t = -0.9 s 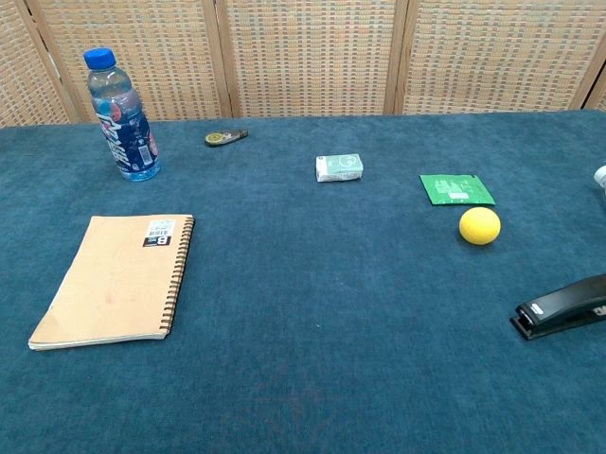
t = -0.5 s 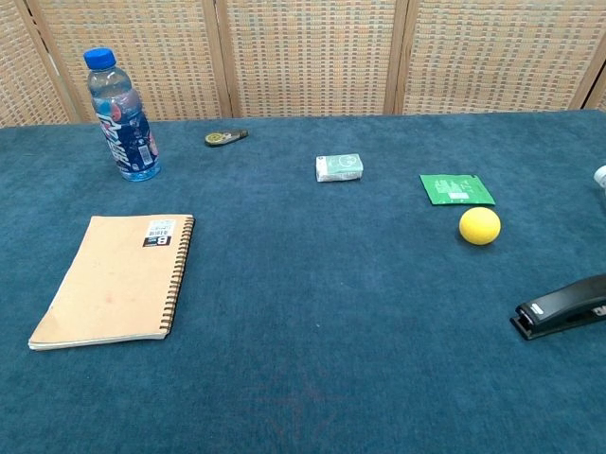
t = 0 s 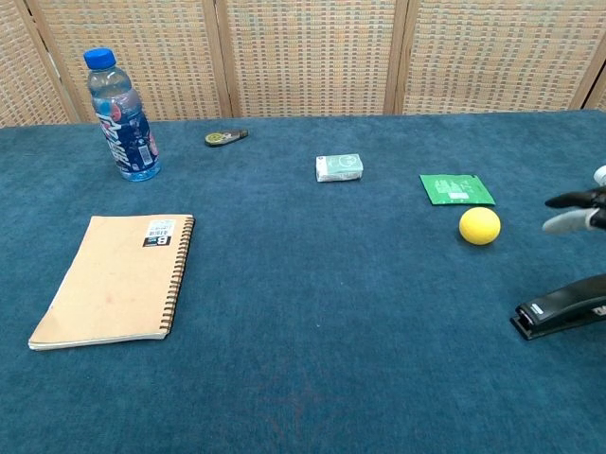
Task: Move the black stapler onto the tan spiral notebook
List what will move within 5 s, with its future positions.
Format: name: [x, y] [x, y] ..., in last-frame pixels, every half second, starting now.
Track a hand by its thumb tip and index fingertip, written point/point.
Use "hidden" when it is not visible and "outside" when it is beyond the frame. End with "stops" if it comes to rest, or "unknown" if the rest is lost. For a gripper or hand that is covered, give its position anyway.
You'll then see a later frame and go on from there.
black stapler: [572, 305] [572, 305] [558, 286] [452, 198] [313, 245] [268, 270] [263, 270] stops
right robot hand: [604, 293]/[544, 228] [573, 342]/[495, 278] [536, 310]/[500, 292] [432, 227]/[396, 214] [306, 271]/[269, 266] [279, 293]/[231, 289] [312, 271]/[228, 257] outside outside outside outside
left robot hand: outside outside outside outside outside outside outside [0, 128]/[18, 74] [114, 225]/[202, 183] [199, 275]/[278, 262] [231, 286]/[277, 276]

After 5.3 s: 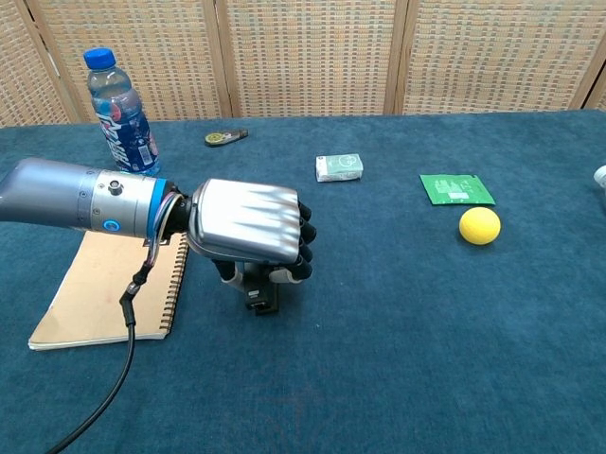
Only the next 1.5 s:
black stapler: [262, 265] [185, 220] [86, 240] [98, 257]
left robot hand: [245, 288]/[271, 277] [165, 245]/[192, 232] [60, 266]/[89, 251] [67, 278]/[98, 266]

